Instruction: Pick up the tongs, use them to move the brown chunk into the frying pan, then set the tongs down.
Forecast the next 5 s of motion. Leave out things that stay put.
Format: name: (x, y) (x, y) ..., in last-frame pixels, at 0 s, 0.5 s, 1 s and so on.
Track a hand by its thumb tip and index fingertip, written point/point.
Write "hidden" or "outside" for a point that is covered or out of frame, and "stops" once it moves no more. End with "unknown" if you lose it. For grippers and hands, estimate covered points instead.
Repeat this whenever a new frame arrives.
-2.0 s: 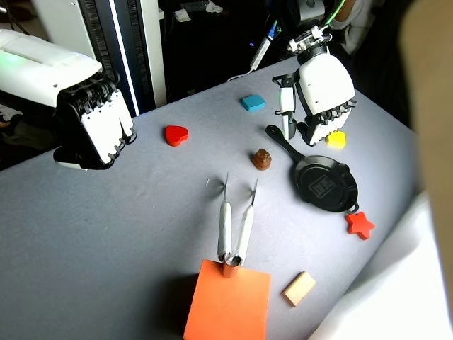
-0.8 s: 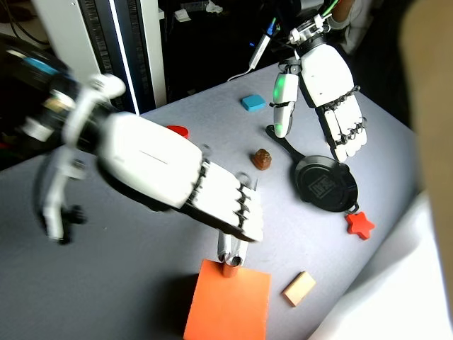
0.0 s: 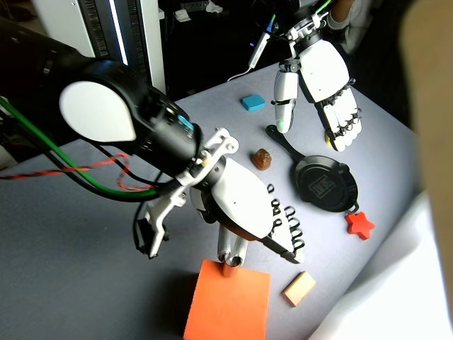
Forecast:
white and metal tongs: (236, 226) (236, 226) (236, 226) (231, 226) (240, 202) (233, 184) (239, 160) (241, 152) (242, 153) (244, 157) (245, 161)
left robot hand: (225, 220)/(295, 242) (211, 231)/(285, 250) (208, 235)/(282, 250) (215, 230)/(260, 246) (222, 213)/(261, 231) (217, 186)/(250, 216) (226, 156)/(255, 190) (227, 149)/(254, 181) (228, 149)/(257, 181) (229, 153)/(258, 184) (229, 156)/(258, 186)
right robot hand: (282, 132)/(340, 151) (282, 132)/(338, 151) (281, 132)/(337, 150) (279, 132)/(336, 149) (281, 132)/(338, 149) (282, 132)/(338, 149) (317, 121)/(371, 120) (324, 111)/(372, 103) stops

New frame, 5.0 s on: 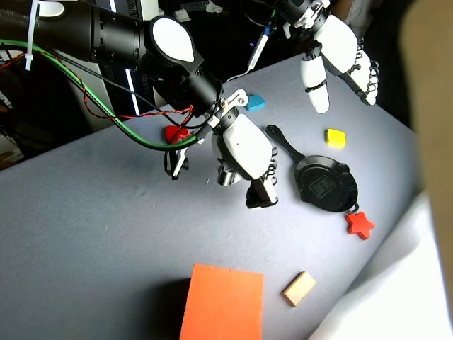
white and metal tongs: (245, 161) (240, 161) (236, 160) (250, 162) (277, 167) (293, 171) (294, 174) (289, 181) (287, 180) (248, 170) (210, 193)
brown chunk: hidden hidden (263, 159) hidden hidden hidden (323, 166) (319, 176) (316, 183) stops
left robot hand: (229, 156)/(258, 186) (230, 153)/(248, 183) (231, 150)/(238, 180) (246, 151)/(250, 182) (271, 155)/(276, 188) (286, 158)/(293, 193) (285, 161)/(294, 197) (280, 169)/(287, 205) (277, 167)/(285, 206) (237, 156)/(237, 200) (201, 179)/(198, 222)
right robot hand: (322, 113)/(370, 105) (321, 113)/(370, 105) (321, 113)/(369, 106) (320, 114)/(368, 106) (320, 114)/(368, 107) (319, 114)/(367, 107) (319, 114)/(367, 107) (319, 114)/(367, 107) (319, 114)/(367, 107) (320, 118)/(372, 113) (294, 137)/(352, 152)

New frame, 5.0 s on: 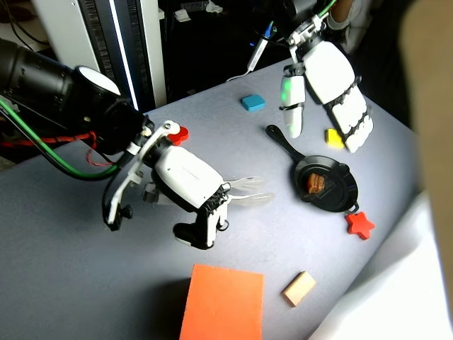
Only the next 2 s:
white and metal tongs: (210, 193) (214, 200) (221, 229) (220, 233) (218, 248)
left robot hand: (201, 179)/(198, 222) (203, 187)/(225, 234) (201, 193)/(244, 237) (196, 184)/(239, 229) (194, 184)/(224, 235)
right robot hand: (294, 137)/(352, 152) (258, 142)/(314, 178) (271, 137)/(330, 161) (256, 133)/(315, 159) (257, 133)/(316, 159)

